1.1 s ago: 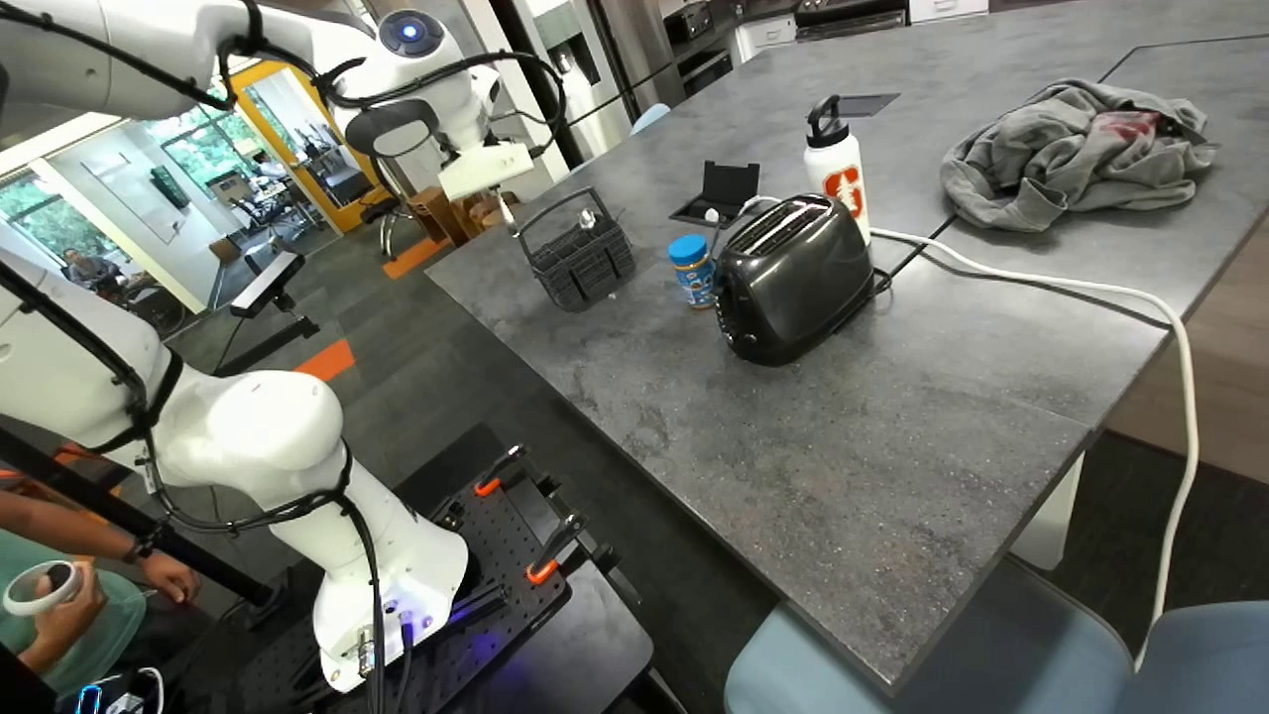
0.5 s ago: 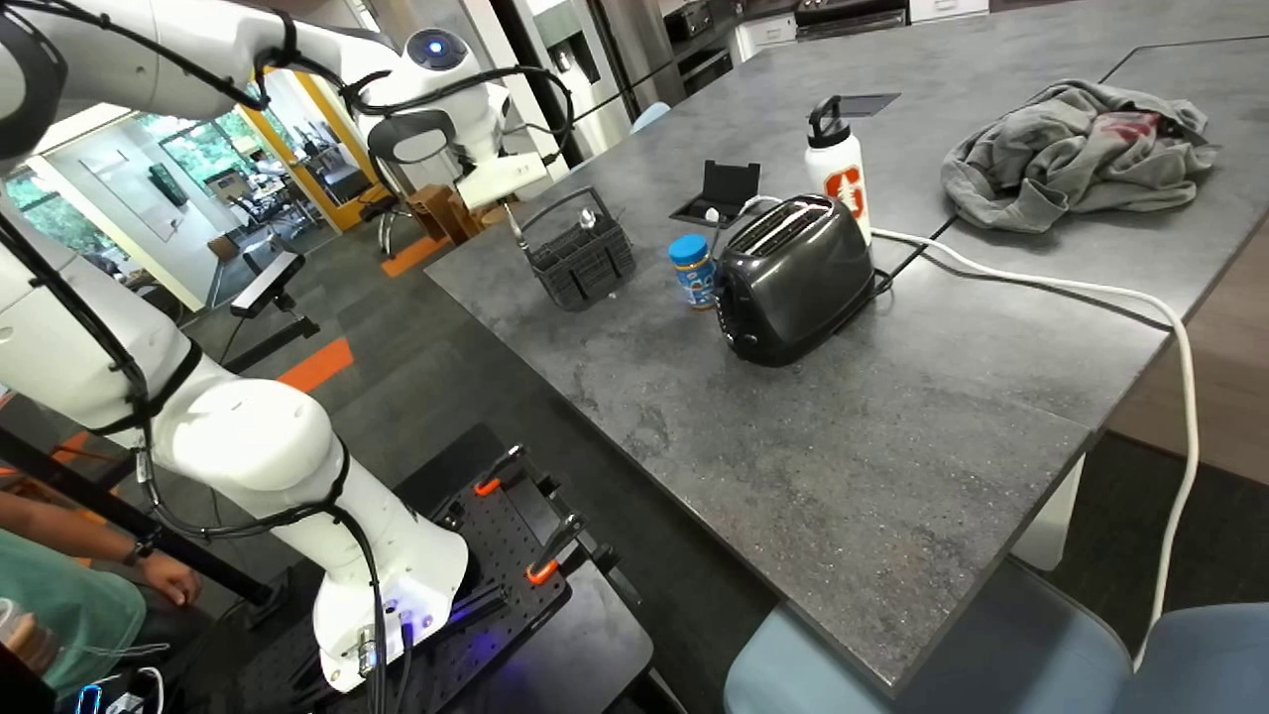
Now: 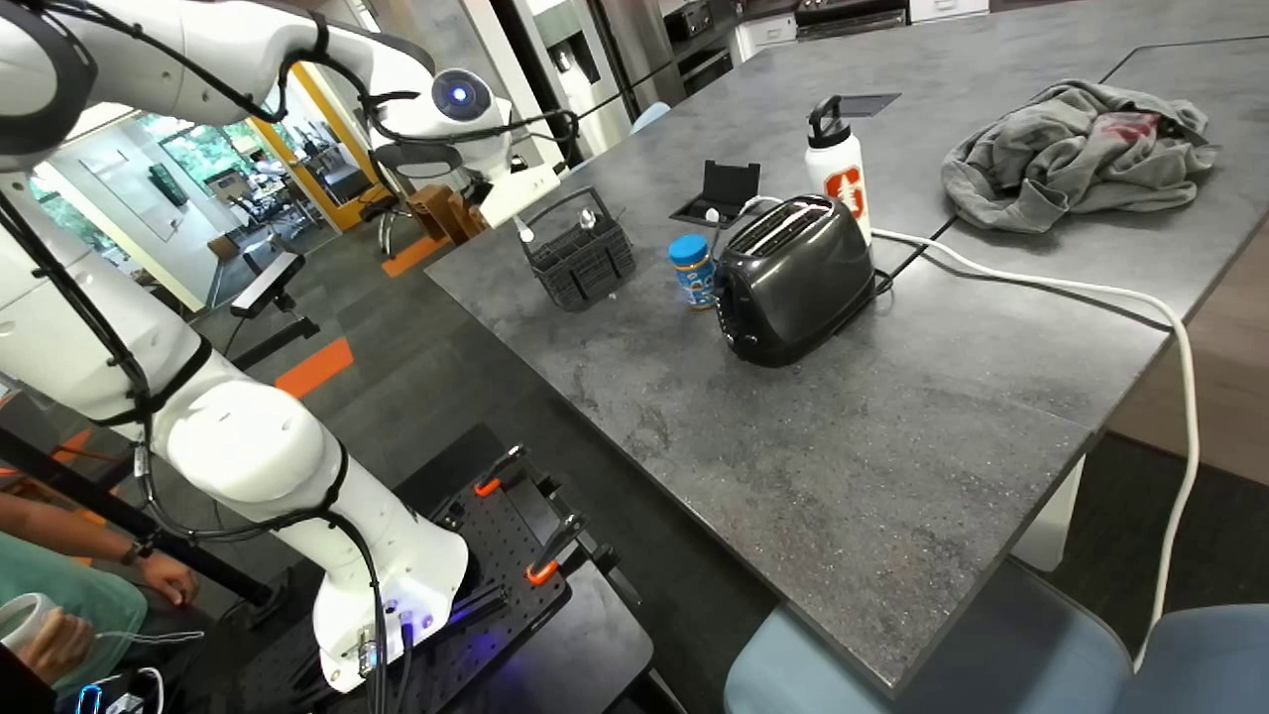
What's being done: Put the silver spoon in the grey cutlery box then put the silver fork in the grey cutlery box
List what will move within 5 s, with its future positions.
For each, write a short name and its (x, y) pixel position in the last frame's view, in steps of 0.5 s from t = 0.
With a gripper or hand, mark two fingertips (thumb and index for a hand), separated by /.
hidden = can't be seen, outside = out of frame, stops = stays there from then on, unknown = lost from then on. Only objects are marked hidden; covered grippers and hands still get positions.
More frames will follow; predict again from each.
silver fork: (523, 230) (535, 241) (549, 249) (559, 255) (565, 260) (564, 260) (563, 260) hidden hidden hidden hidden
human hand on the left: (24, 637)/(52, 609) (55, 624)/(89, 594) (80, 614)/(110, 584) (98, 609)/(130, 580) (98, 611)/(134, 585) (92, 613)/(125, 585) (85, 614)/(115, 585) (96, 615)/(126, 586) (106, 615)/(135, 587) (65, 617)/(89, 590) (24, 618)/(42, 593)
gripper: (505, 198)/(502, 200) (515, 211)/(513, 213) (528, 210)/(525, 212) (539, 217)/(537, 218) (545, 224)/(543, 226) (545, 224)/(543, 225) (542, 222)/(539, 224) (544, 214)/(542, 215) (551, 216)/(549, 218) (559, 222)/(551, 227) (564, 199)/(538, 217)

